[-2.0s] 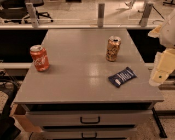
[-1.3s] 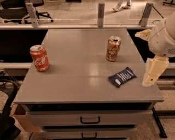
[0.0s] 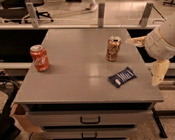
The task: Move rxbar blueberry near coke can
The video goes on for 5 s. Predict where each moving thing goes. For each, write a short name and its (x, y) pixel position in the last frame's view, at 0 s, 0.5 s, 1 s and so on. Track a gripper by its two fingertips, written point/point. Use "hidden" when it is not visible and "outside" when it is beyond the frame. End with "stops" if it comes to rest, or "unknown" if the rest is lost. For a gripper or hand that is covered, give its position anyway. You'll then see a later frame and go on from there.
dark blue rxbar blueberry bar: (122, 77) (122, 77) (122, 77) (122, 77) (122, 77) (122, 77) (122, 77) (122, 77) (122, 77) (124, 78) (126, 79)
white robot gripper with yellow fingers: (126, 42)/(154, 85) (120, 42)/(149, 82) (115, 43)/(143, 80) (111, 44)/(140, 79) (111, 49)/(141, 81) (110, 51)/(141, 81) (107, 51)/(138, 80) (105, 55)/(137, 83) (104, 59)/(135, 86) (109, 66)/(132, 86) (114, 72)/(130, 86)

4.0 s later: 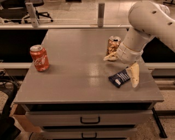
dark blue rxbar blueberry bar: (122, 77) (124, 78) (126, 79) (127, 79) (125, 75) (119, 71) (103, 65) (88, 62) (74, 63) (62, 63) (57, 64)
white robot gripper with yellow fingers: (104, 59)/(135, 86) (109, 66)/(132, 86) (114, 72)/(130, 86) (117, 76)/(128, 86) (116, 73)/(126, 82) (110, 68)/(119, 78) (94, 62)/(104, 72) (79, 58)/(88, 69) (66, 60)/(75, 71) (53, 61)/(63, 72) (48, 63)/(59, 73)

